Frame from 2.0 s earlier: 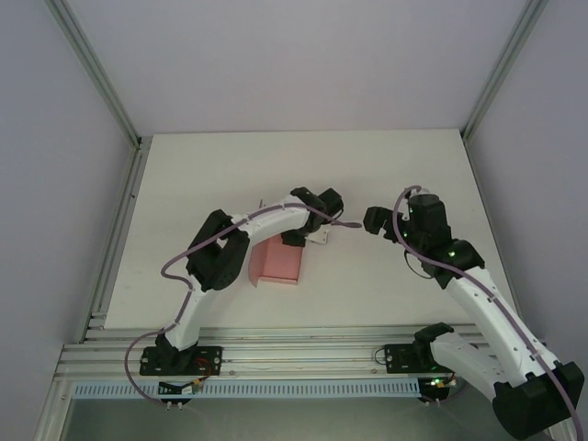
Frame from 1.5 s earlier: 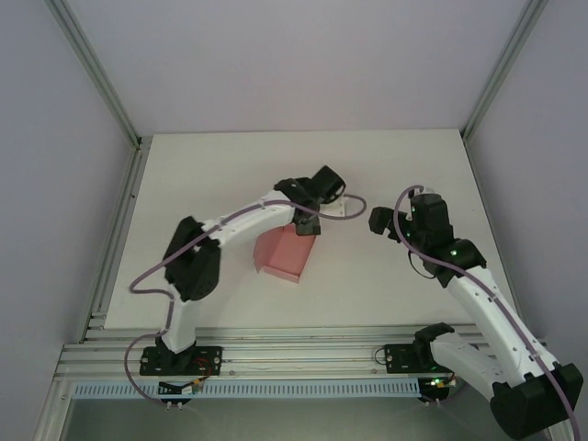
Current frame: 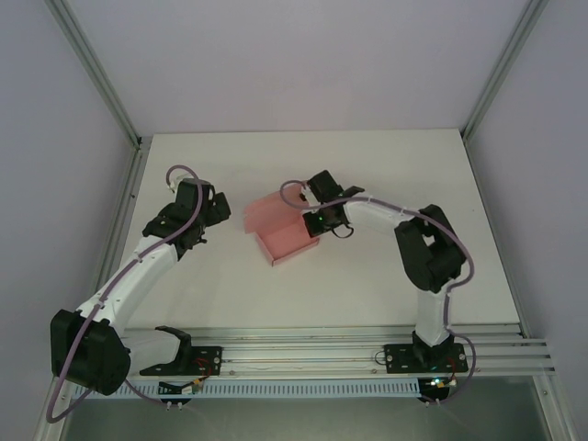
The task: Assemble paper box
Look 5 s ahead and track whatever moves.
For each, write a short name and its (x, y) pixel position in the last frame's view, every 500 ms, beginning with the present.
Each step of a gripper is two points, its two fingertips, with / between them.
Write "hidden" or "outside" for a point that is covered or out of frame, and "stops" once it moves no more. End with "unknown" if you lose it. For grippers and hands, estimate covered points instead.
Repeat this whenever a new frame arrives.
pink paper box: (282, 226) (292, 223) (302, 220) (304, 219) (304, 219) (305, 219) (305, 219) (304, 219) (304, 218) (304, 214) (301, 206)
robot's left gripper: (183, 208)/(217, 199) (203, 203)/(236, 198) (253, 192)/(272, 205) (267, 204)/(276, 217) (268, 203)/(276, 213) (267, 197)/(274, 209) (270, 195)/(276, 208) (261, 188)/(266, 204) (273, 195)/(275, 205) (279, 196)/(279, 196) (280, 165)/(280, 165)
robot's right gripper: (311, 224)/(311, 224) (330, 231)/(331, 231) (330, 206)/(353, 201) (329, 202)/(340, 190) (330, 204)/(336, 194) (337, 206)/(339, 201) (339, 205)/(339, 205) (341, 208)/(341, 208) (339, 208)/(340, 208) (339, 201)/(339, 201) (330, 180)/(330, 180)

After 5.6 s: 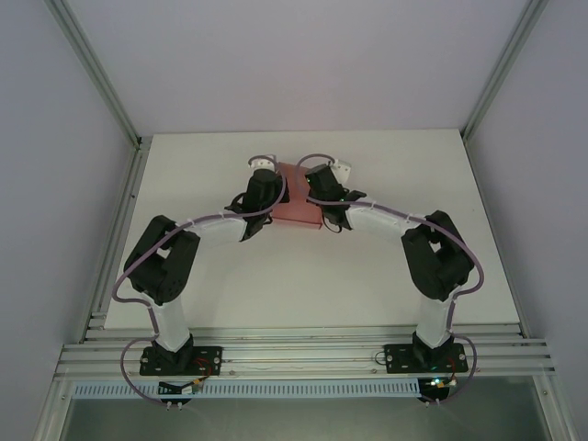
pink paper box: (297, 197) (296, 204) (293, 209) (291, 217) (290, 222) (288, 226) (281, 234) stops
robot's left gripper: (280, 174)/(280, 174) (279, 190)/(279, 190) (279, 190)/(279, 190) (274, 212)/(281, 213) (255, 219)/(284, 222) (224, 213)/(256, 211) (225, 216)/(251, 203) (243, 229)/(264, 220) (244, 233)/(262, 227) (249, 235)/(263, 230) (250, 235)/(263, 231)
robot's right gripper: (324, 186)/(324, 186) (324, 194)/(324, 194) (322, 197)/(322, 198) (321, 210)/(322, 210) (318, 213)/(318, 213) (317, 214)/(318, 214) (308, 221)/(308, 221) (303, 226)/(304, 226) (295, 249)/(317, 240) (290, 224)/(319, 214) (291, 226)/(318, 224)

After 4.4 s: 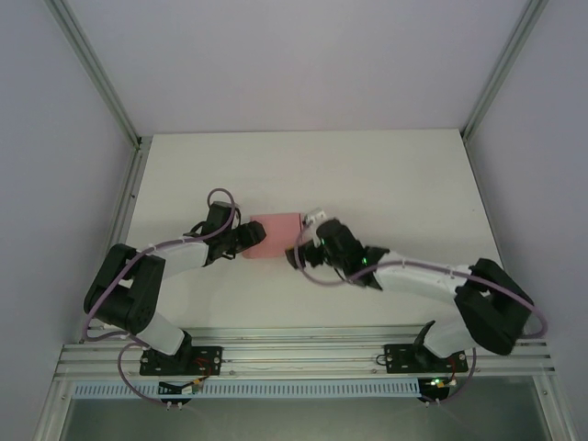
pink paper box: (276, 236) (277, 236) (279, 237) (280, 237) (278, 237) (278, 235) (284, 229) (291, 223) (295, 228) stops
robot's left gripper: (248, 235)/(263, 230) (250, 235)/(263, 231) (246, 231)/(262, 226) (251, 229)/(261, 226) (251, 231)/(255, 228) (250, 231)/(253, 229) (245, 223)/(256, 218) (284, 202)/(298, 237) (293, 211)/(300, 246) (291, 214)/(294, 233) (287, 222)/(290, 236)
robot's right gripper: (291, 247)/(319, 231) (292, 228)/(319, 226) (294, 226)/(320, 226) (299, 223)/(324, 227) (289, 222)/(309, 230) (283, 222)/(296, 231) (287, 222)/(294, 228) (307, 210)/(313, 220) (314, 215)/(317, 229) (314, 215)/(317, 229) (332, 192)/(343, 222)

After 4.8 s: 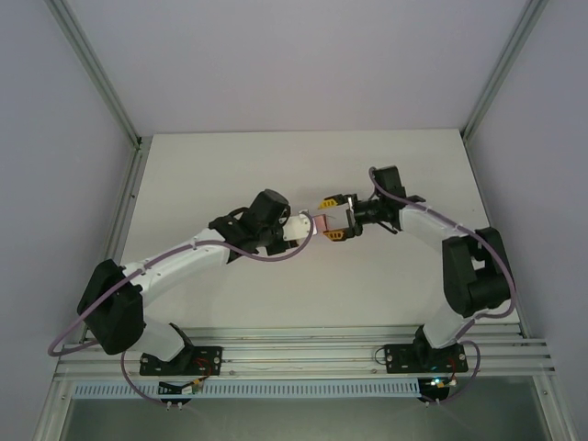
pink paper box: (296, 229) (294, 238) (293, 246) (294, 246) (292, 246) (289, 245) (287, 246) (286, 248) (287, 248) (287, 241) (284, 241)
robot's left gripper: (293, 218)/(295, 233) (286, 230)/(288, 244) (290, 237)/(290, 251) (291, 236)/(291, 250) (290, 236)/(291, 249) (287, 234)/(288, 247) (286, 234)/(288, 246) (292, 218)/(299, 244) (248, 189)/(276, 210) (245, 227)/(265, 238) (268, 253)/(275, 258)
robot's right gripper: (320, 207)/(324, 229) (351, 182)/(373, 196) (328, 223)/(343, 209) (320, 235)/(326, 230) (321, 230)/(321, 230) (314, 227)/(314, 227) (314, 228)/(314, 228) (311, 233)/(311, 232) (313, 235)/(314, 235) (316, 230)/(317, 230) (309, 232)/(310, 232)

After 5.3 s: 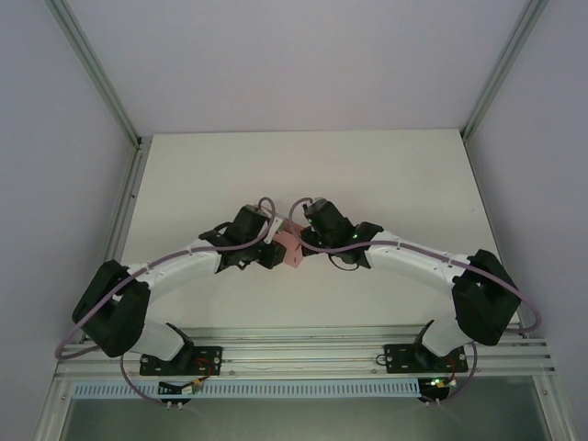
pink paper box: (281, 238) (274, 232) (267, 226) (260, 220) (270, 208) (286, 208) (301, 213) (305, 227) (305, 234) stops
robot's left gripper: (280, 247)/(284, 250) (296, 244)/(298, 245) (298, 239)/(299, 239) (294, 240)/(295, 240) (205, 219)/(226, 214) (258, 206)/(263, 205) (295, 203)/(301, 204) (294, 214)/(307, 215) (262, 211)/(287, 210) (283, 227)/(296, 226) (285, 227)/(291, 226)
robot's right gripper: (305, 233)/(305, 233) (303, 225)/(303, 225) (301, 217)/(301, 217) (296, 219)/(296, 219) (297, 222)/(297, 222) (296, 225)/(296, 225) (315, 236)/(329, 238) (323, 213)/(351, 225) (314, 217)/(341, 228) (314, 223)/(338, 232) (317, 220)/(336, 232)

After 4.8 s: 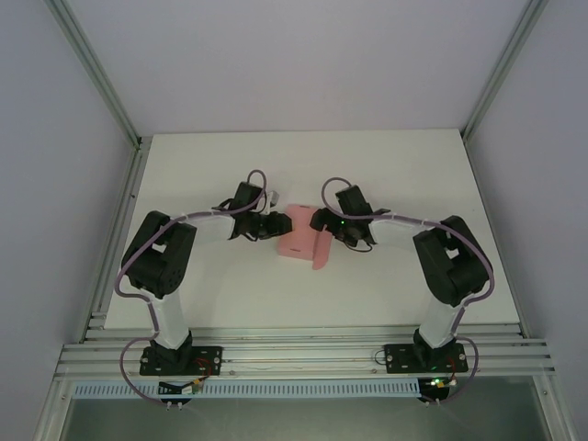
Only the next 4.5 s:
pink paper box: (305, 235) (301, 233) (299, 231) (296, 226) (294, 220) (291, 213) (290, 221) (293, 236) (296, 239) (298, 240)
robot's left gripper: (286, 227)/(293, 227) (284, 226)/(289, 225) (281, 226)/(286, 224) (279, 227)/(283, 226) (276, 225)/(281, 222) (264, 227)/(281, 222) (213, 218)/(241, 210) (244, 225)/(265, 231) (268, 219)/(277, 225) (274, 224)/(281, 232)
robot's right gripper: (314, 222)/(337, 232) (307, 220)/(322, 231) (302, 221)/(312, 232) (299, 224)/(307, 230) (293, 215)/(300, 220) (291, 212)/(299, 211) (287, 218)/(293, 210) (297, 241)/(297, 228) stops

